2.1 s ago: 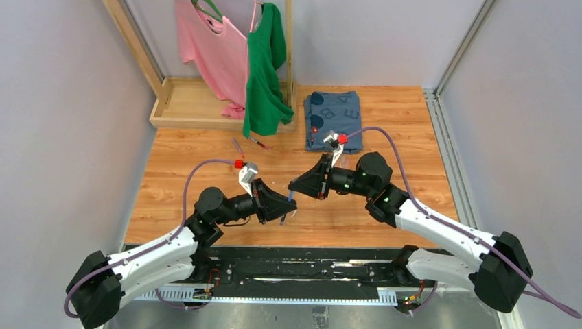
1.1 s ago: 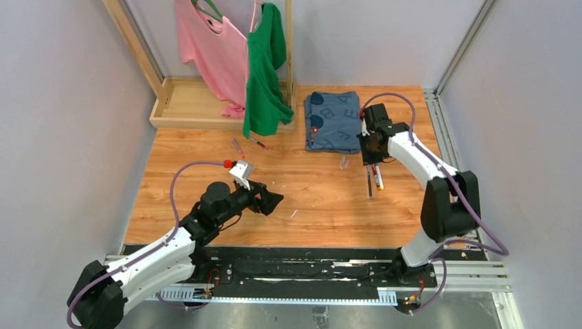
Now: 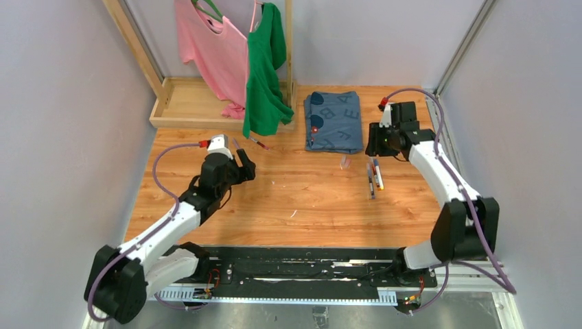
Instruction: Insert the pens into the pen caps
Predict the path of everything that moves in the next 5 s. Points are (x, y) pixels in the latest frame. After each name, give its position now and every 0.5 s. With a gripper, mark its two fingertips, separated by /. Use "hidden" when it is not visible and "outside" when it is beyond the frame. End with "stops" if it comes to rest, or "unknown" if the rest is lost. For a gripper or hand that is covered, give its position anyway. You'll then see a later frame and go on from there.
purple pen with orange tip: (238, 148) hidden hidden (238, 149) (233, 156) (267, 179) (274, 180) (272, 176) (273, 176) (291, 192) (306, 214)
robot's left gripper: (234, 167)/(254, 163) (236, 147)/(250, 143) (234, 149)/(242, 146) (234, 150)/(238, 149) (234, 155)/(234, 155) (269, 183)/(269, 183) (277, 181)/(277, 181) (276, 179)/(276, 179) (274, 180)/(274, 180) (259, 180)/(277, 179) (270, 185)/(286, 199)
robot's right gripper: (367, 152)/(377, 152) (359, 156)/(367, 155) (356, 158)/(364, 158) (354, 161)/(361, 160) (352, 164)/(359, 163) (332, 179)/(339, 178) (293, 201)/(301, 197) (274, 194)/(282, 189) (275, 190)/(276, 190) (292, 195)/(293, 195) (316, 227)/(316, 227)

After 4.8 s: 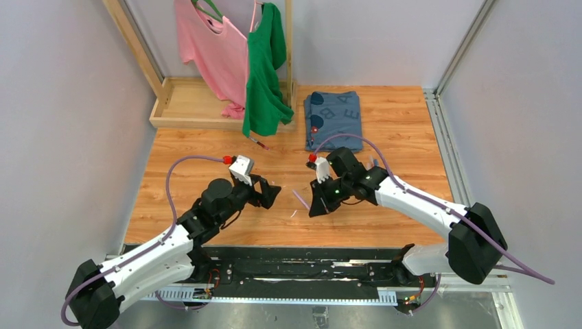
purple pen with orange tip: (303, 202) (310, 229) (315, 241) (314, 240) (315, 237) (300, 202) (275, 192) stops
translucent pink pen cap: hidden hidden hidden hidden hidden (346, 164) (346, 164) (346, 164) (347, 164) (354, 170) (358, 175)
robot's left gripper: (261, 177)/(280, 186) (288, 197)/(300, 218) (306, 220)/(310, 245) (318, 237)/(319, 245) (320, 237)/(320, 239) (308, 205)/(309, 207) (281, 191)/(283, 192) stops
robot's right gripper: (311, 214)/(311, 213) (321, 243)/(322, 243) (325, 250)/(326, 250) (322, 250)/(322, 249) (320, 232)/(325, 229) (344, 184)/(354, 183) (351, 164)/(360, 164) (346, 157)/(352, 157) (349, 159)/(354, 159) (349, 163)/(356, 163) (355, 166)/(364, 167)

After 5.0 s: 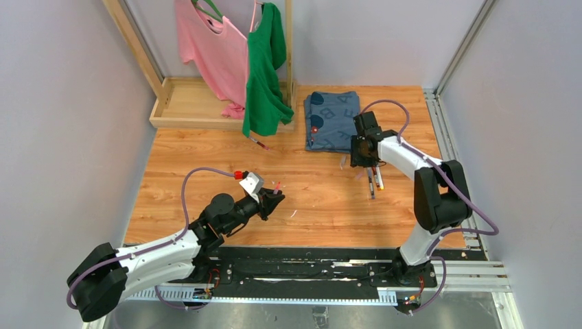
translucent pink pen cap: (358, 175) hidden hidden hidden (354, 173) (335, 173) (310, 176) (289, 179) (279, 181) stops
robot's right gripper: (355, 165)/(364, 166) (356, 178)/(364, 180) (357, 176)/(365, 178) (359, 172)/(365, 173) (361, 172)/(362, 173) (343, 160)/(344, 160) (305, 164)/(306, 164) (284, 171)/(284, 170) (277, 174)/(278, 174) stops

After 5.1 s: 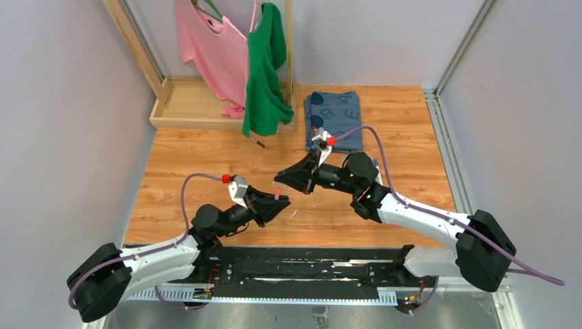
purple pen with orange tip: (277, 194) (276, 194) (276, 193) (276, 192) (266, 191) stops
translucent pink pen cap: (276, 180) (276, 180) (276, 180) (277, 179) hidden (325, 208) hidden hidden hidden hidden hidden
robot's left gripper: (289, 199)/(290, 200) (288, 199)/(289, 201) (288, 199)/(288, 200) (288, 197)/(289, 199) (277, 193)/(278, 195) (273, 192)/(274, 193) stops
robot's right gripper: (275, 176)/(275, 176) (273, 177)/(274, 176) (274, 176)/(274, 175) (276, 173)/(276, 173) (308, 164)/(309, 164) (322, 205)/(323, 204) (317, 207)/(319, 206) (311, 209)/(323, 201) (318, 212)/(330, 204) (323, 212)/(335, 204) (324, 202)/(337, 196)

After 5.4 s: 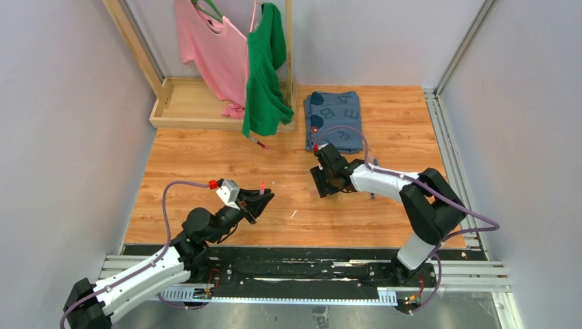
translucent pink pen cap: (315, 193) hidden hidden (297, 163) (300, 168) (308, 177) (318, 191) (321, 201) (318, 207) hidden hidden
robot's left gripper: (272, 191)/(273, 193) (272, 191)/(273, 192) (272, 191)/(273, 193) (272, 191)/(273, 193) (271, 191)/(273, 192) (271, 191)/(273, 192) (272, 191)/(273, 193) (272, 192)/(273, 193) (272, 192)/(273, 193) (272, 192)/(273, 193) (259, 182)/(261, 183)
robot's right gripper: (322, 192)/(334, 187) (320, 184)/(330, 181) (306, 164)/(320, 162) (296, 157)/(311, 155) (292, 160)/(304, 157) (307, 174)/(321, 171) (315, 183)/(328, 183) (321, 202)/(334, 205) (321, 201)/(325, 202) (323, 200)/(324, 201) (308, 196)/(320, 194)

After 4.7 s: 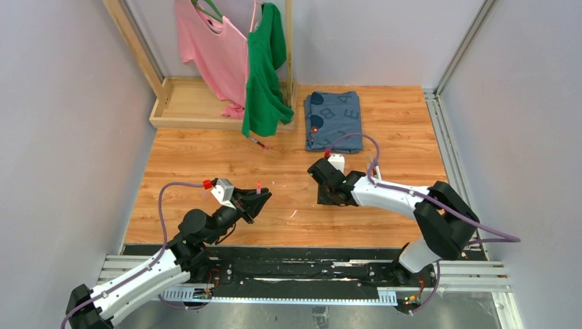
purple pen with orange tip: (258, 189) (251, 184) (264, 193) (271, 209) (294, 213) (308, 217) stops
robot's left gripper: (269, 190)/(271, 191) (259, 184)/(261, 185) (267, 204)/(269, 204) (274, 206)/(279, 207) (259, 195)/(280, 197) (196, 198)/(215, 181) (186, 207)/(203, 188) (164, 228)/(175, 203) (152, 248)/(152, 229) (156, 258)/(154, 246) (149, 254)/(148, 243)
robot's right gripper: (321, 199)/(327, 199) (303, 192)/(315, 188) (313, 180)/(324, 175) (315, 190)/(324, 187) (315, 192)/(324, 188) (318, 188)/(328, 184) (327, 194)/(335, 192) (322, 207)/(329, 206) (321, 202)/(327, 201) (322, 196)/(328, 195) (322, 197)/(329, 195)

